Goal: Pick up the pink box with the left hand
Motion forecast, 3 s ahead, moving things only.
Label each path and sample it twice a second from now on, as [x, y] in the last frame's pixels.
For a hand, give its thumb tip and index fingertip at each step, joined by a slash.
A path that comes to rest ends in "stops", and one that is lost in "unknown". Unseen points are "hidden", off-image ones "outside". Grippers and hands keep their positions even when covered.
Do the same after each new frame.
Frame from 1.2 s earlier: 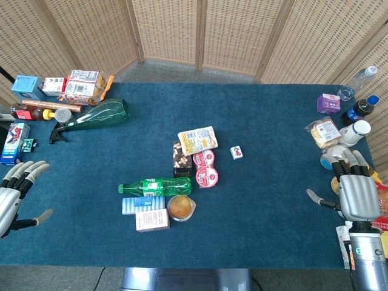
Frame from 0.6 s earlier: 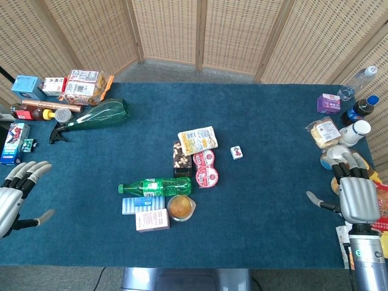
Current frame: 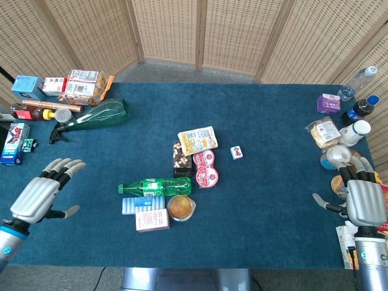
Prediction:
pink box: [152, 220] [152, 220] [152, 220] [152, 220] [151, 221] [147, 215] [142, 202]
left hand: [79, 207]/[85, 164] [101, 220]/[114, 180] [119, 239]/[135, 199] [131, 243]/[145, 205] [139, 239]/[151, 207] [139, 229]/[146, 203] [134, 218]/[138, 190]
right hand: [313, 194]/[330, 159] [313, 193]/[331, 159] [314, 194]/[332, 160] [320, 197]/[336, 162] [327, 200]/[346, 167] [326, 202]/[345, 169] [321, 201]/[338, 168]

